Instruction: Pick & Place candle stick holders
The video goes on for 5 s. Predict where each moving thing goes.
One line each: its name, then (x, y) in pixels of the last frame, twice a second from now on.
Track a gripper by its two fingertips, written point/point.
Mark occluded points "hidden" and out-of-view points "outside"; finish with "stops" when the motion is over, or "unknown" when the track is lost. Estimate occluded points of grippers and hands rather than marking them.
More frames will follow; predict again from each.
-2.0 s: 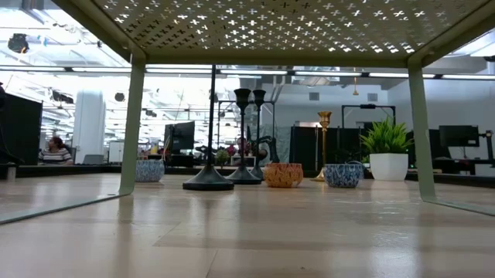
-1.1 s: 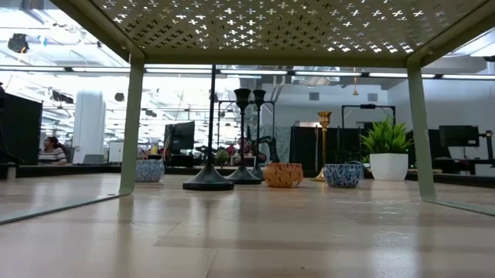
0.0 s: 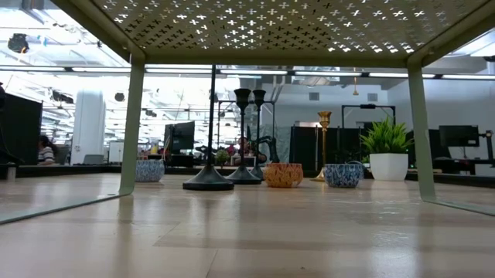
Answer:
gold candlestick holder: (323, 148) (323, 148) (323, 148) (323, 148) (323, 148) (323, 148) (329, 126) (344, 71) (353, 39) hidden hidden
right gripper: outside outside (361, 84)/(374, 92) (346, 103)/(359, 110) (330, 123)/(344, 128) (315, 142)/(329, 147) (319, 143)/(326, 145) outside outside outside outside

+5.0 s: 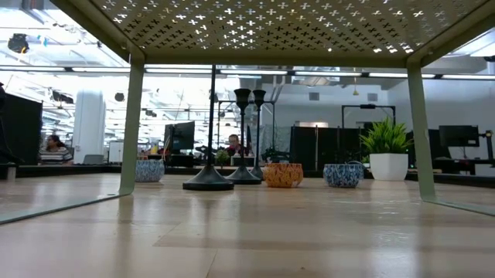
left gripper: outside outside outside outside outside outside outside outside (147, 78)/(190, 69) (162, 83)/(204, 69) (177, 88)/(218, 70)

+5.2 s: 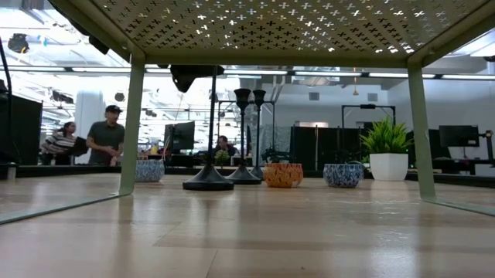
tall black candlestick holder: (210, 125) (225, 125) (213, 125) (210, 125) (210, 125) (210, 125) (211, 113) (213, 92) (194, 50) (173, 17) hidden
left gripper: (183, 90)/(224, 70) (185, 88)/(222, 66) (186, 87)/(218, 64) (172, 98)/(205, 85) (177, 99)/(212, 84) (183, 95)/(218, 73) (193, 85)/(222, 67) (200, 63)/(219, 52) outside outside outside

